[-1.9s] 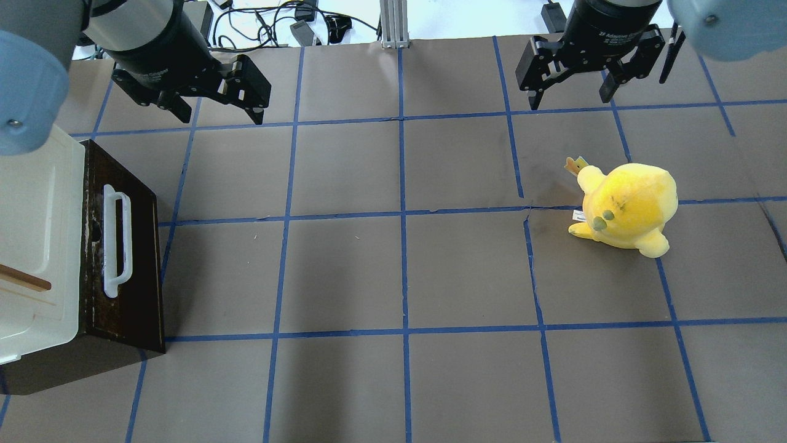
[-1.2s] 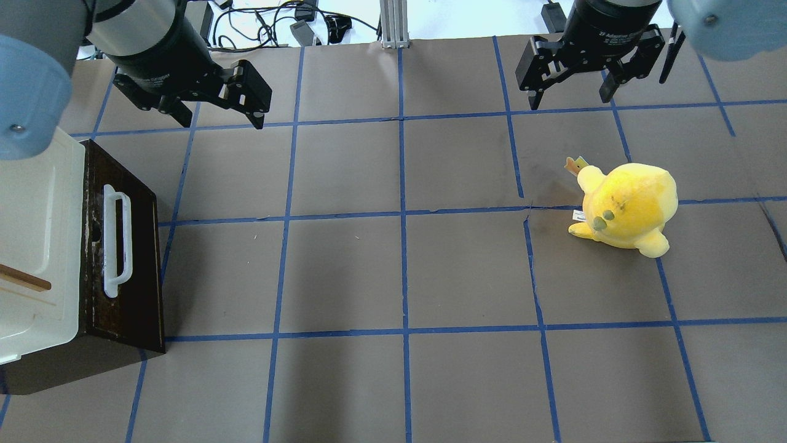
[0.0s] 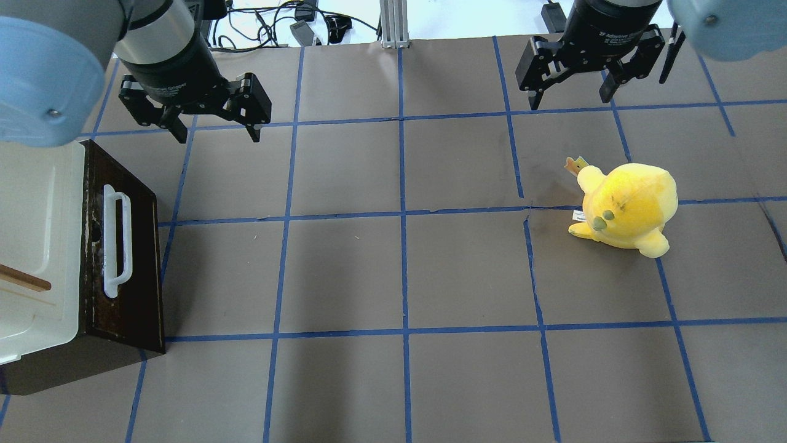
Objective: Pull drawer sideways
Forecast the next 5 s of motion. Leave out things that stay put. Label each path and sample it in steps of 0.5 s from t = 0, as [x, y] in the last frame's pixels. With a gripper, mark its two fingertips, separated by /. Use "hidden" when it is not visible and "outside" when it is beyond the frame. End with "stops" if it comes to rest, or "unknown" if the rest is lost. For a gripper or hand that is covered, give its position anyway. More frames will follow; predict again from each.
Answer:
robot's left gripper: [197, 139]/[259, 139] [182, 170]/[238, 179] [153, 185]/[202, 206] [127, 201]/[170, 230] [115, 208]/[156, 240] [112, 212]/[151, 243] [105, 222]/[138, 248] [107, 229]/[134, 250] [109, 229]/[131, 245] stops

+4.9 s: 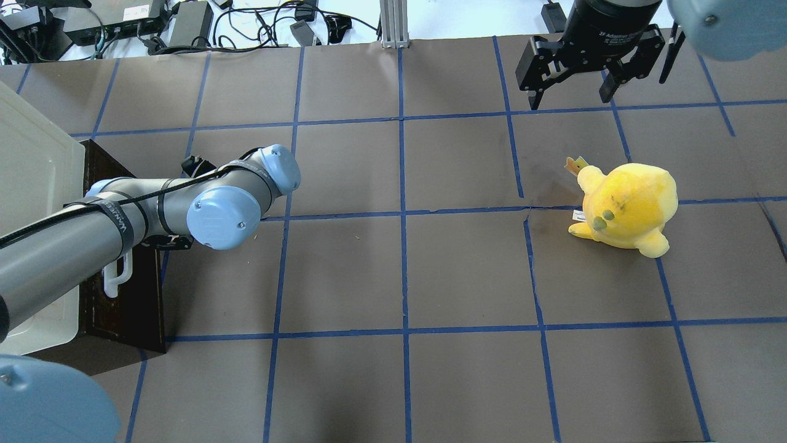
dark wooden drawer with white handle: [103, 241] [103, 241] [103, 241] [106, 241] [112, 240] [118, 239] [126, 238] [135, 236] [139, 235] stops
robot's left gripper: [111, 229]/[128, 243] [112, 231]/[126, 242] [114, 232]/[126, 242] [116, 230]/[128, 240] [125, 226]/[136, 235] [143, 217]/[154, 227] [163, 215]/[174, 225] [174, 215]/[185, 224] [181, 209]/[192, 219] [184, 209]/[195, 220] [175, 203]/[202, 228]

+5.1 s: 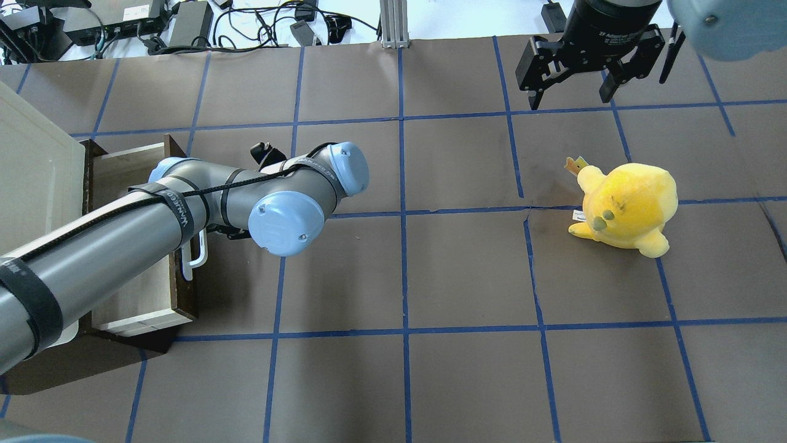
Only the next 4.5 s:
robot's left gripper: [174, 202]/[201, 228] [170, 201]/[197, 227] [169, 203]/[196, 228] [169, 200]/[200, 228] [180, 201]/[219, 232] [214, 192]/[262, 216] [209, 185]/[271, 196] [182, 161]/[251, 164] [167, 130]/[233, 126] [162, 118]/[226, 115]

